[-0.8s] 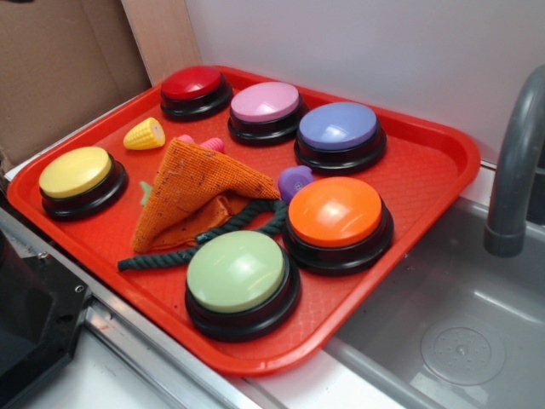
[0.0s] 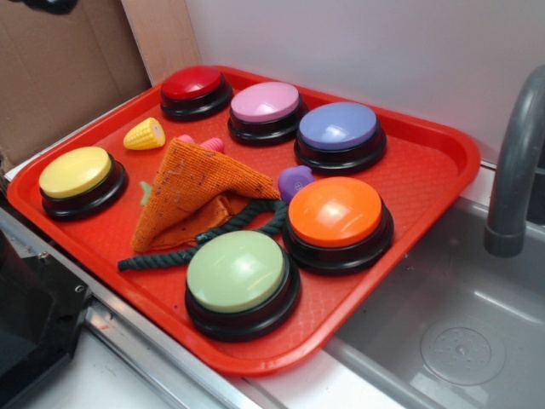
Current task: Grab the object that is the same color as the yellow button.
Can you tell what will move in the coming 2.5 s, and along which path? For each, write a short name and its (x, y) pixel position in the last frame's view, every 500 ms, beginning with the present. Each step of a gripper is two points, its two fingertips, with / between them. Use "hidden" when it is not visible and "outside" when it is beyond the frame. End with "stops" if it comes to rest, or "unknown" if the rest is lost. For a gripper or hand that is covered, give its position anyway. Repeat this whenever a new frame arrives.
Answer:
robot's right gripper: (29, 0)/(68, 10) (85, 40)/(115, 52) (113, 87)/(142, 102) (135, 125)/(163, 143) (142, 140)/(166, 156) (148, 139)/(167, 150)

